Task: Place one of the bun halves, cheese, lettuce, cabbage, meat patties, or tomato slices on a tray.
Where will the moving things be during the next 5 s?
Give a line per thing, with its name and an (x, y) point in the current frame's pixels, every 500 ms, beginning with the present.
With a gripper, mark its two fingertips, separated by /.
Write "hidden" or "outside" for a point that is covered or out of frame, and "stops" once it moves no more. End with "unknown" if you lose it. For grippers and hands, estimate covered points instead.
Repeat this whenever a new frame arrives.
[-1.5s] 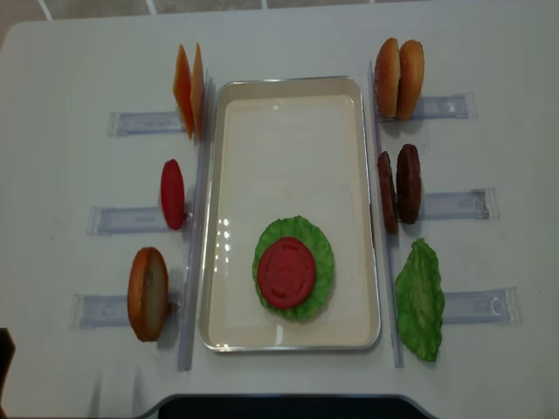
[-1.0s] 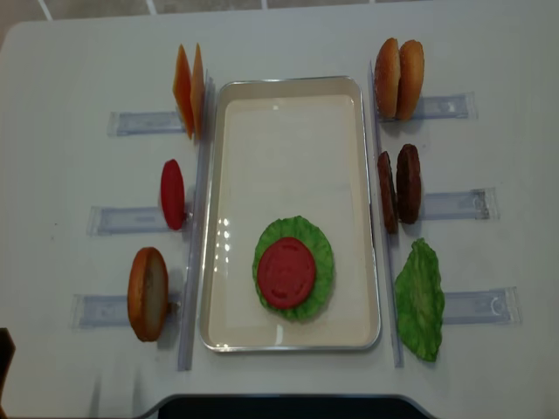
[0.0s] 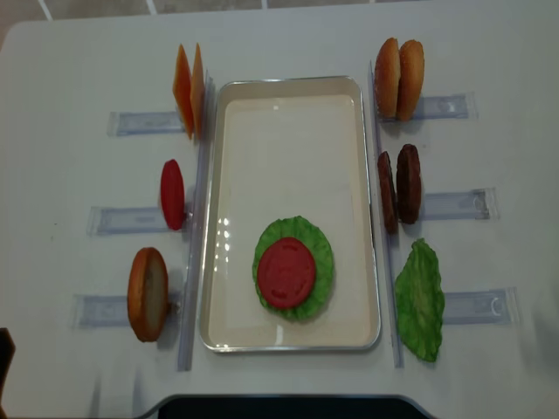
right gripper: outside outside (527, 166)/(556, 173) (481, 162)/(528, 169) (419, 171)/(465, 176) (388, 186)/(430, 188) (372, 194)/(414, 194) (359, 192)/(402, 192) (358, 199)/(400, 198) (360, 200)/(400, 199) (364, 203)/(401, 201)

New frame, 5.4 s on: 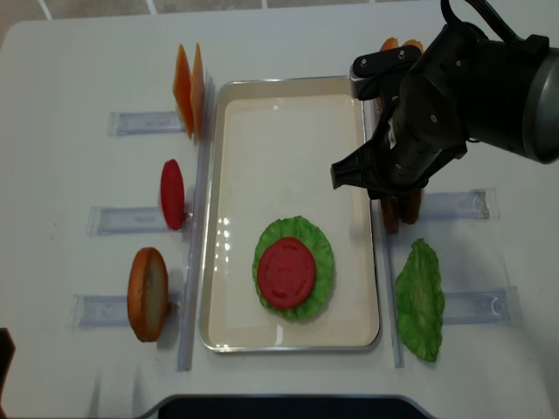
brown meat patty: (388, 192) (390, 193) (392, 186) (387, 171) (360, 203) (334, 236) (307, 269) (295, 268) (282, 267) (275, 263) (281, 264)
right gripper: (374, 197)/(399, 195) (379, 195)/(397, 193) (384, 184)/(401, 182) (382, 165)/(398, 166) (359, 197)/(371, 201) (335, 230)/(343, 236) (311, 263)/(316, 271) (298, 260)/(304, 268) (285, 258)/(292, 266) (278, 251)/(285, 260) (283, 252)/(290, 260)

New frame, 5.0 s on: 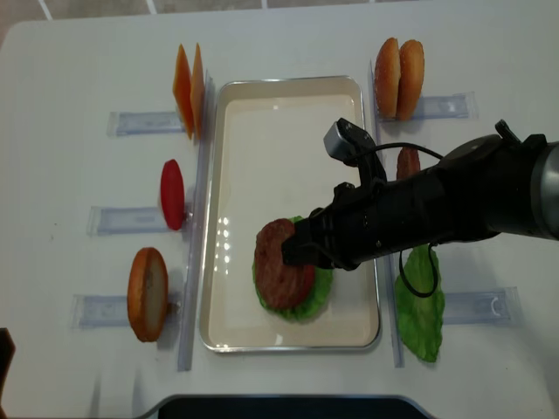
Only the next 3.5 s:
right gripper: (283, 252)/(290, 260) (282, 255)/(313, 267) (301, 235)/(338, 258) (372, 207)/(410, 234) (482, 203)/(512, 225) outside outside outside

